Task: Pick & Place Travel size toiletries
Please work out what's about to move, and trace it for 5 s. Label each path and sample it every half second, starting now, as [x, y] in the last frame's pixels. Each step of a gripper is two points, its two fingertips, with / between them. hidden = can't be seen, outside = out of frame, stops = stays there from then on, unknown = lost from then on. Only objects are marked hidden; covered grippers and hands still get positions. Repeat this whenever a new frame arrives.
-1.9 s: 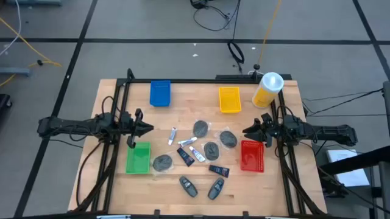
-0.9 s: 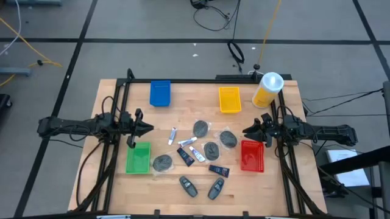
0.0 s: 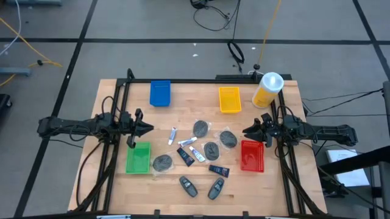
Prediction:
robot's left gripper: [154, 128]/[154, 128] [154, 124]/[154, 125] [148, 113]/[148, 113] [138, 108]/[138, 109] [150, 94]/[149, 99] [164, 106]/[168, 110] [166, 130]/[171, 133] [167, 139]/[173, 141] [168, 140]/[174, 142] [169, 141]/[172, 142] [171, 140]/[173, 141]
robot's right gripper: [244, 136]/[242, 133] [243, 133]/[242, 130] [244, 118]/[244, 116] [245, 118]/[245, 116] [245, 118]/[245, 116] [245, 118]/[245, 116] [245, 118]/[245, 116] [245, 118]/[245, 116] [245, 119]/[245, 116] [245, 119]/[245, 116] [248, 115]/[247, 113]

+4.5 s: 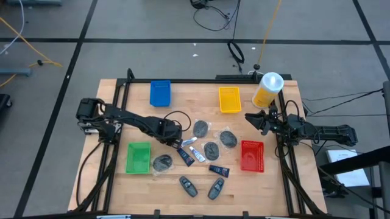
white and blue small tube: hidden [174, 133] [154, 147] hidden hidden hidden hidden [139, 161] stops
robot's left gripper: [169, 141]/[172, 142] [171, 140]/[173, 141] [150, 156]/[152, 156] [134, 160]/[137, 160] [135, 161]/[137, 161] [139, 165]/[141, 165] [137, 165]/[145, 165] [150, 151]/[155, 151] [155, 136]/[159, 137] [156, 131]/[160, 131] [156, 129]/[160, 129]
robot's right gripper: [245, 119]/[245, 116] [248, 115]/[247, 113] [242, 117]/[242, 114] [237, 116]/[237, 113] [229, 122]/[230, 118] [228, 125]/[229, 120] [229, 127]/[229, 121] [233, 131]/[234, 125] [228, 133]/[228, 127] [217, 136]/[218, 127] [216, 138]/[217, 129]

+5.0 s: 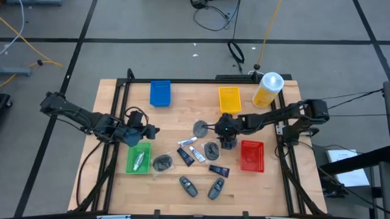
wrapped grey round pad: [228, 139] [227, 139] [227, 136] [236, 137] [249, 146] [254, 154] [251, 157] stops
robot's left gripper: [156, 129]/[160, 129] [156, 129]/[160, 129] [156, 128]/[160, 129] [156, 126]/[161, 127] [165, 125]/[169, 128] [179, 132]/[183, 136] [181, 135]/[184, 140] [180, 133]/[182, 138] [185, 137]/[186, 143] [184, 139]/[186, 145] [185, 141]/[185, 143]
robot's right gripper: [216, 138]/[217, 129] [217, 135]/[218, 131] [218, 129]/[218, 128] [225, 122]/[225, 122] [242, 138]/[242, 138] [246, 145]/[246, 145] [244, 147]/[245, 147] [241, 147]/[244, 143] [238, 133]/[240, 130] [238, 132]/[240, 129] [236, 130]/[238, 128]

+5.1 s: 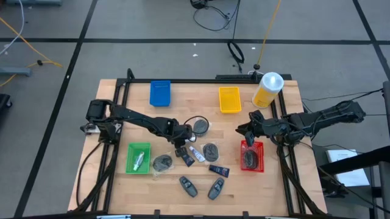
white toothpaste tube: [187, 142] [179, 141] [156, 151] [143, 156] [144, 156] [146, 158] stops
wrapped grey round pad: [210, 152] [210, 152] [210, 152] [210, 152] [210, 152] [210, 152] [210, 152] [211, 150] [212, 145] [214, 139] [222, 139]
robot's left gripper: [184, 143]/[184, 143] [177, 147]/[177, 147] [155, 156]/[155, 156] [141, 161]/[142, 161] [139, 159]/[141, 160] [136, 158]/[144, 159] [147, 140]/[153, 140] [153, 133]/[159, 135] [155, 131]/[161, 134] [155, 128]/[161, 131] [162, 126]/[167, 130]
robot's right gripper: [236, 129]/[237, 127] [229, 126]/[230, 124] [219, 136]/[220, 133] [216, 141]/[217, 139] [213, 142]/[215, 137] [216, 140]/[218, 134] [215, 142]/[216, 136] [214, 145]/[216, 140] [215, 141]/[215, 141] [214, 135]/[214, 135] [226, 130]/[226, 130]

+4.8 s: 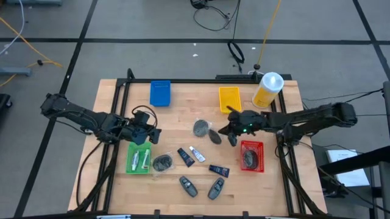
wrapped grey round pad: [214, 136] [233, 144] [251, 152] [252, 156] stops
dark navy tube: [186, 157] [186, 157] [186, 157] [186, 157] [186, 157] [186, 157] [186, 157] [186, 157] [187, 157] [187, 156] [183, 145]
robot's left gripper: [156, 127]/[162, 130] [164, 122]/[169, 128] [169, 124]/[173, 131] [182, 136]/[182, 145] [182, 136]/[181, 146] [182, 141]/[180, 150] [187, 148]/[183, 156] [187, 148]/[182, 156] [187, 150]/[182, 157] [184, 151]/[181, 156] [179, 149]/[178, 153]
robot's right gripper: [218, 131]/[218, 131] [239, 134]/[239, 134] [254, 146]/[254, 146] [251, 148]/[251, 148] [248, 150]/[248, 150] [248, 149]/[248, 149] [248, 139]/[247, 139] [248, 138]/[248, 138] [248, 137]/[248, 137] [247, 129]/[247, 129] [248, 123]/[248, 123]

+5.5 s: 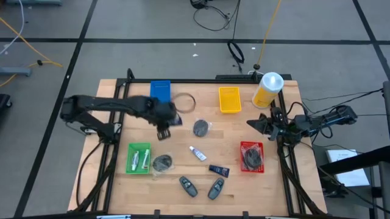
dark navy tube: [173, 120] [169, 106] [165, 92] [165, 91] [164, 92] [160, 96] stops
robot's left gripper: [167, 121]/[168, 126] [155, 92]/[158, 95] [158, 90]/[161, 91] [158, 93]/[162, 94] [157, 94]/[164, 95] [157, 92]/[166, 94] [160, 96]/[166, 100] [160, 113]/[165, 120] [160, 117]/[166, 124] stops
robot's right gripper: [248, 121]/[248, 121] [242, 125]/[242, 125] [235, 130]/[235, 130] [230, 139]/[230, 139] [229, 141]/[229, 141] [227, 129]/[227, 129] [215, 120]/[215, 120] [208, 128]/[208, 128] [207, 125]/[207, 125] [206, 124]/[207, 121] [207, 130]/[208, 121]

